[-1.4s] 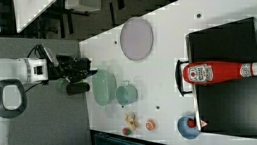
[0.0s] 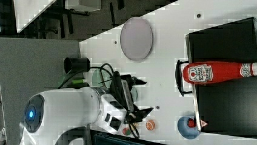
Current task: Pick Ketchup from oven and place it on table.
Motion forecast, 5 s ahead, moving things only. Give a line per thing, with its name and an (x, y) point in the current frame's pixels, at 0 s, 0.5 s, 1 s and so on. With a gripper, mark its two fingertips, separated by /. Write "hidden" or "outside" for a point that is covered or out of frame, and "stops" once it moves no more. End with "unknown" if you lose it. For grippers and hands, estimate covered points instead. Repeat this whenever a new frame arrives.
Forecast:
red ketchup bottle: (217, 72) (217, 72) (218, 71) (211, 69) (149, 57) (127, 58) (141, 70) (154, 80) (156, 80) stops
robot gripper: (147, 83)/(154, 108) (185, 65)/(190, 94) (197, 63)/(200, 89) (197, 62)/(199, 84) (136, 55)/(145, 74) (114, 58)/(126, 74) (130, 70)/(139, 84) (142, 80)/(150, 92) (133, 75)/(141, 87) (121, 70)/(129, 83) (104, 70)/(111, 82)

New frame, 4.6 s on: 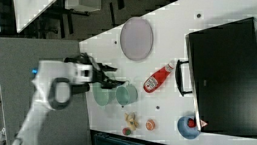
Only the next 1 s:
robot gripper: (118, 69)/(126, 82) (102, 70)/(109, 82) (87, 71)/(93, 83)

